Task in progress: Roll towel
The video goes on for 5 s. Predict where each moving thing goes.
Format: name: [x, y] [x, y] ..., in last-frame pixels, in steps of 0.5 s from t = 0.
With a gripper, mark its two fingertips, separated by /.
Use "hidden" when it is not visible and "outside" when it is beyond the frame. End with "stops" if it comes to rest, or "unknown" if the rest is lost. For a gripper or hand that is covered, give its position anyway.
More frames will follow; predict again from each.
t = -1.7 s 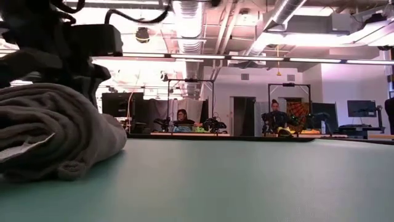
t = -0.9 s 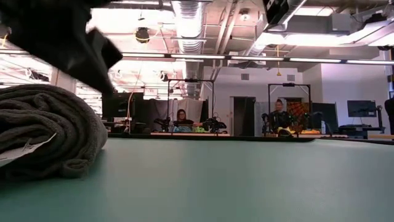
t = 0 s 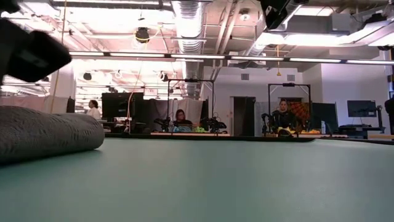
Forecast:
rolled gray towel: [37, 134] [37, 134] [37, 134] [35, 134] [27, 133] [22, 133] [22, 133] [22, 133] [24, 134] stops
robot's left gripper: outside [44, 91]/[44, 91] outside [84, 131]/[84, 131] [52, 138]/[52, 138] [59, 83]/[59, 83] outside outside [20, 131]/[20, 131] [46, 120]/[46, 120] [61, 101]/[61, 101]

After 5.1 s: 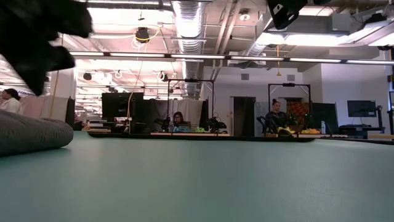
robot's left gripper: [44, 93]/[44, 93] outside [122, 43]/[122, 43] [96, 45]/[96, 45] [100, 51]/[100, 51] [102, 59]/[102, 59] [103, 70]/[103, 70] stops
robot's right gripper: outside outside [249, 19]/[249, 20] [272, 70]/[272, 71] [286, 85]/[286, 85] [288, 89]/[288, 90] [295, 109]/[295, 110] stops

